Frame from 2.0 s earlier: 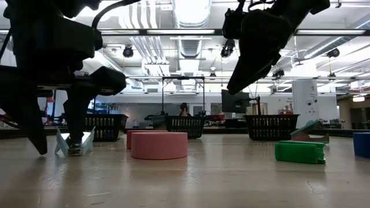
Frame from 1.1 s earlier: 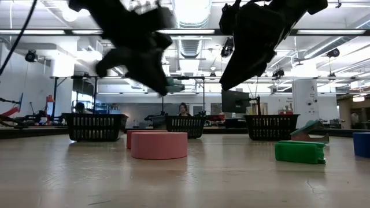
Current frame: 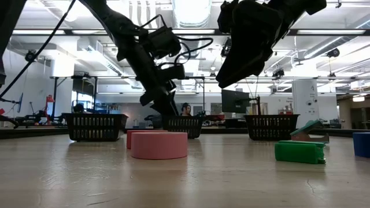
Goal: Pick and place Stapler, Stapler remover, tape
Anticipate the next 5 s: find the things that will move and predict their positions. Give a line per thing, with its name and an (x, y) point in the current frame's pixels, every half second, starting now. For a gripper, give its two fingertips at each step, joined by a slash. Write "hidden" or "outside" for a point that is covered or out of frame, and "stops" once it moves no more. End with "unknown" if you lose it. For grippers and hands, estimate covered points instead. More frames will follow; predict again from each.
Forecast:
teal staple remover: (310, 132) (310, 132) (310, 132) (309, 133) (306, 136) (306, 137) (315, 136) (300, 128) (238, 98) (187, 82) (180, 115)
robot's left gripper: (177, 120)/(176, 122) (185, 98)/(184, 100) (176, 93)/(175, 94) (174, 96)/(174, 96) (174, 96)/(174, 96) (174, 96)/(174, 96) (174, 96)/(174, 96) (174, 96)/(173, 96) (176, 74)/(175, 72) (167, 64)/(165, 62) (164, 70)/(161, 68)
robot's right gripper: (217, 81)/(220, 87) (247, 96)/(247, 99) (302, 109)/(305, 108) (310, 122)/(314, 120) (308, 131)/(312, 128) (302, 136)/(307, 133) (310, 146)/(313, 145) (298, 132)/(298, 132) (222, 76)/(222, 76) (187, 89)/(188, 89) (171, 111)/(174, 110)

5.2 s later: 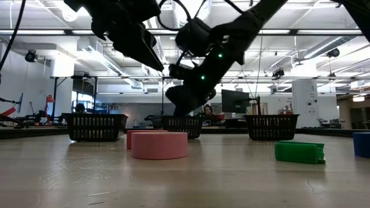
green stapler: (300, 152) (300, 152) (300, 152) (300, 152) (298, 152) (271, 152) (269, 153) (268, 152) (253, 147) (208, 112) (202, 109)
robot's left gripper: (163, 70)/(161, 69) (160, 71)/(156, 68) (157, 76)/(152, 74) (161, 74)/(156, 71) (161, 74)/(156, 71) (161, 74)/(156, 71) (161, 74)/(156, 71) (160, 74)/(156, 71) (160, 74)/(156, 71) (176, 81)/(173, 77) (189, 97)/(187, 95)
robot's right gripper: (173, 119)/(177, 117) (192, 107)/(196, 105) (250, 93)/(248, 97) (288, 110)/(283, 116) (314, 131)/(302, 136) (299, 155)/(288, 156) (288, 139)/(272, 141) (265, 174)/(251, 168) (254, 178)/(250, 175) (202, 115)/(203, 114) (196, 114)/(197, 113)

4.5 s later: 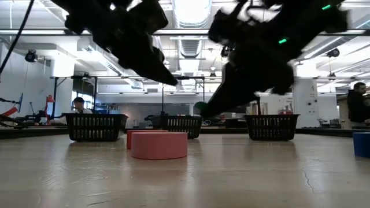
green stapler: (205, 110) (202, 109) (200, 109) (190, 107) (153, 100) (116, 93) (112, 107) (108, 122) (104, 133) stops
red tape roll: (147, 140) (147, 140) (147, 140) (147, 140) (147, 140) (147, 140) (147, 140) (147, 140) (148, 140) (156, 139) (175, 138)
robot's left gripper: (177, 83)/(174, 80) (190, 97)/(189, 95) (198, 105)/(197, 103) (198, 104)/(197, 104) (177, 100)/(177, 100) (116, 86)/(117, 87) (101, 113)/(103, 116) (126, 100)/(129, 102) (131, 95)/(134, 96) stops
robot's right gripper: (201, 115)/(202, 114) (196, 114)/(197, 112) (195, 112)/(196, 111) (194, 112)/(196, 110) (204, 121)/(207, 118) (209, 126)/(212, 122) (198, 116)/(202, 115) (161, 81)/(166, 86) (131, 101)/(138, 105) (136, 143)/(144, 140) (162, 141)/(163, 140)

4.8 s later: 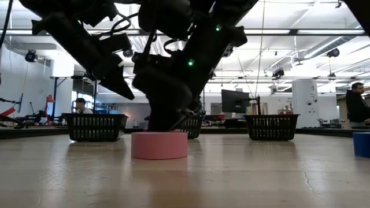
red tape roll: (161, 139) (196, 136) (231, 133) (267, 130) (267, 132) stops
blue tape roll: (364, 145) (364, 145) (364, 145) (364, 145) (364, 145) (364, 145) (364, 145) (364, 145) (363, 143) (361, 140) (283, 91)
robot's left gripper: (130, 96)/(133, 97) (129, 98)/(132, 99) (131, 97)/(134, 97) (133, 96)/(136, 96) (133, 96)/(136, 96) (133, 96)/(136, 96) (139, 92)/(142, 89) (145, 85)/(148, 81) stops
robot's right gripper: (148, 146)/(152, 144) (200, 108)/(201, 108) (254, 101)/(256, 100) (257, 132)/(259, 130) (254, 130)/(258, 128) (259, 104)/(263, 103) (347, 111)/(342, 111) outside outside outside/(368, 153) (268, 93)/(267, 92)

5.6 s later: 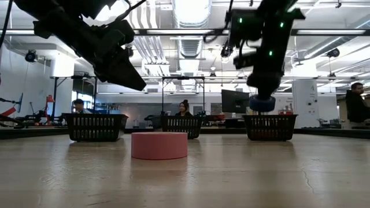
blue tape roll: (262, 103) (263, 121) stops
pink tape roll: (159, 146) (159, 146) (159, 146) (159, 146) (159, 146) (158, 144) (179, 132) (199, 109) (206, 94) (212, 80) (223, 87)
robot's left gripper: (143, 88)/(145, 85) (143, 88)/(145, 85) (149, 79)/(149, 72) (159, 76)/(155, 66) (180, 123)/(174, 118) (177, 143)/(170, 143) (193, 128)/(193, 128) (203, 98)/(204, 99) (207, 83)/(209, 84) (212, 68)/(213, 68) (211, 68)/(215, 71)
robot's right gripper: (260, 103)/(261, 102) (263, 114)/(264, 111) (246, 100)/(249, 97) (216, 70)/(218, 72) (220, 72)/(221, 75) (221, 83)/(222, 85) (215, 80)/(216, 85) (214, 80)/(218, 87) (215, 84)/(221, 92) (206, 75)/(211, 84) (212, 81)/(215, 86)

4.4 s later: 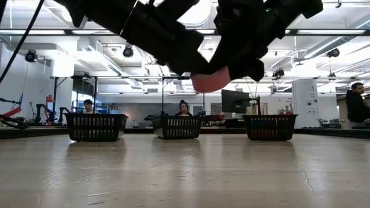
pink tape roll: (210, 78) (221, 86) (231, 94) (241, 102) (261, 108) (270, 119) (273, 123) stops
robot's left gripper: (210, 70)/(212, 71) (211, 67)/(215, 70) (205, 67)/(212, 73) (193, 76)/(200, 85) (193, 76)/(200, 85) (195, 73)/(203, 81) (194, 76)/(200, 85) (173, 52)/(179, 55) (154, 90)/(151, 96) (159, 91)/(157, 97) (163, 90)/(161, 97)
robot's right gripper: (207, 76)/(213, 86) (211, 79)/(214, 85) (212, 85)/(215, 90) (238, 104)/(241, 105) (263, 100)/(268, 100) (265, 119)/(269, 118) (271, 101)/(279, 100) (320, 71)/(319, 80) outside outside outside

